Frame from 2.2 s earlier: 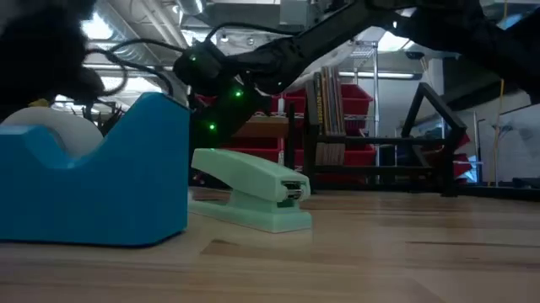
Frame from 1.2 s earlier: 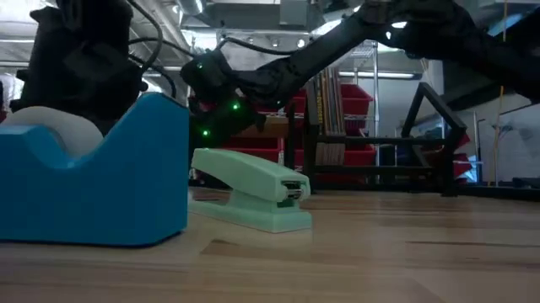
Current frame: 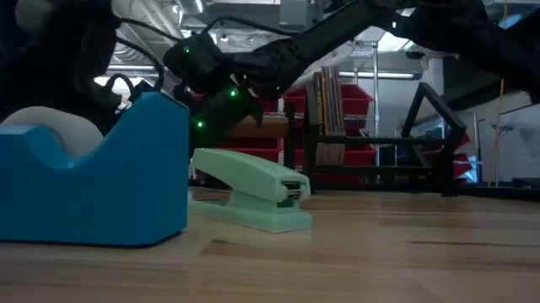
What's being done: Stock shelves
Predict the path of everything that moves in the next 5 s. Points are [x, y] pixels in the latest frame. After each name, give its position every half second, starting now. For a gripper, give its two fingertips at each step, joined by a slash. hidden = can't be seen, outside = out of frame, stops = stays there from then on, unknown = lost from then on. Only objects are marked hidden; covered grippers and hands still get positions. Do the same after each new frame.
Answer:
potted spiky succulent: hidden [94, 141] [72, 124] [65, 121] [71, 125] [64, 125] stops
left gripper: [55, 181]/[97, 177] [42, 173]/[84, 168] [13, 143]/[50, 139] [3, 132]/[33, 127] [0, 126]/[25, 122] outside outside outside outside outside [220, 120]/[278, 121]
right gripper: [131, 174]/[149, 180] [127, 164]/[149, 173] [110, 143]/[139, 156] [102, 136]/[134, 150] [102, 137]/[135, 151] [154, 139]/[175, 162] [191, 147]/[197, 152] outside outside outside [400, 28]/[407, 34]

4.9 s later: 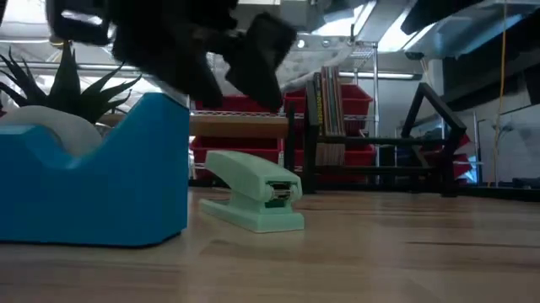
mint green stapler: [251, 191] [252, 193] [240, 186] [210, 179] [190, 172] [229, 166] [212, 173] [213, 178] stops
left gripper: [216, 107]/[277, 110] [237, 171]/[282, 163] [227, 187]/[247, 177] [196, 194]/[203, 183] [180, 187]/[187, 177] [229, 178]/[232, 169] [212, 183]/[217, 174] [213, 183]/[218, 174] [216, 173]/[222, 164] [219, 163]/[227, 154] [211, 62]/[226, 51]
right gripper: [400, 29]/[408, 35] [399, 27]/[407, 33] [398, 25]/[405, 31] [394, 22]/[402, 28] [391, 20]/[399, 26] [391, 19]/[398, 24] [391, 19]/[398, 24] [391, 35]/[399, 40] outside outside outside

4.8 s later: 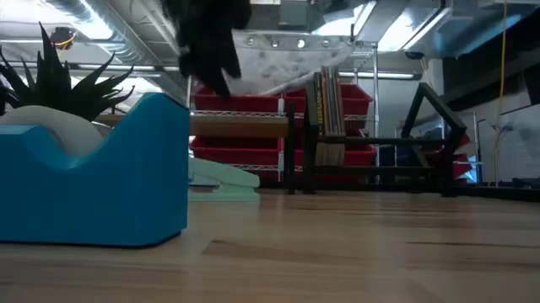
left gripper: [226, 100]/[237, 78] [187, 5]/[209, 11] [179, 14]/[184, 9] [181, 19]/[186, 12] [182, 23]/[187, 15] stops
right gripper: outside [357, 24]/[374, 22] [349, 87]/[370, 88] [345, 97]/[363, 99] [341, 108]/[357, 110] [339, 108]/[356, 110] [336, 114]/[353, 116] [339, 108]/[354, 111] stops

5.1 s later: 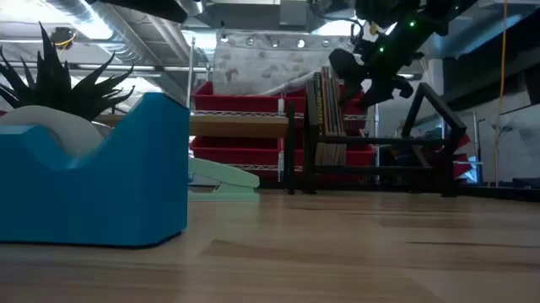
thin brown notebook: [342, 117] [342, 117] [345, 118] [346, 118] [347, 119] [350, 118] [364, 86] [448, 88] [468, 127] [468, 173] [465, 201]
right gripper: [339, 105]/[356, 108] [339, 111]/[358, 114] [344, 109]/[363, 111] [344, 108]/[363, 110] [343, 106]/[364, 108] [345, 112]/[355, 113] [367, 75]/[371, 78] [446, 53]/[450, 57] [466, 102]/[467, 109] [467, 168]/[465, 177] [418, 156]/[432, 150]

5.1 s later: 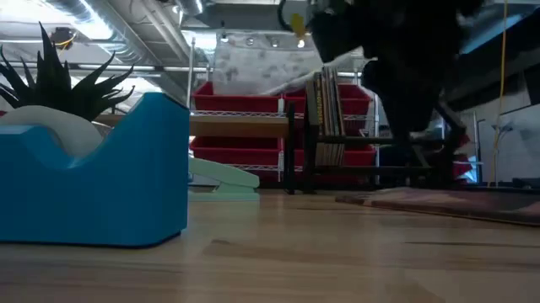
thin brown notebook: [464, 205] [465, 205] [508, 207] [521, 206] [521, 206] [521, 206] [521, 206] [521, 206] [521, 206] [521, 206] [515, 207]
thin brown notebook: [337, 117] [337, 117] [337, 117] [337, 117] [337, 117] [339, 118] [346, 120] [352, 123] [368, 111] [428, 66] [457, 91]
right gripper: [402, 143]/[422, 131] [441, 191]/[455, 194] [506, 192]/[512, 197] [470, 124]/[477, 129] [355, 94]/[373, 94] [342, 111]/[366, 109] [348, 119]/[365, 117] [354, 126]/[365, 125] [371, 102]/[377, 105] [428, 44]/[431, 48] [466, 72]/[467, 77]

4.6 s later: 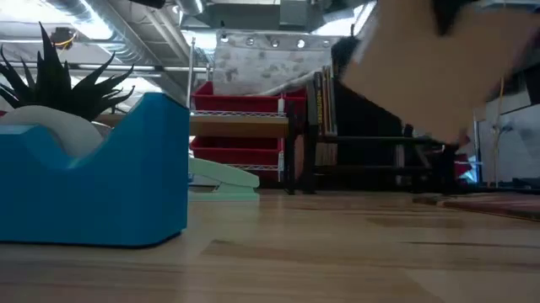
thin brown notebook: [521, 206] [513, 208] [505, 209] [497, 210] [492, 210] [486, 210] stops
thin brown notebook: [440, 57] [462, 99] [483, 141] [493, 171] [487, 180] [482, 190] [478, 196] stops
left gripper: [159, 9]/[165, 3] outside outside outside outside outside outside [172, 23]/[183, 6] [171, 26]/[180, 12] [167, 24]/[172, 16] [166, 24]/[171, 15]
right gripper: [440, 32]/[443, 36] [472, 82]/[473, 88] [505, 132]/[503, 139] [515, 155]/[515, 163] [491, 136]/[502, 147] [466, 117]/[489, 130] [386, 80]/[408, 92] [333, 64]/[351, 68] [340, 86]/[359, 88] [336, 98]/[355, 100] [334, 100]/[354, 101]

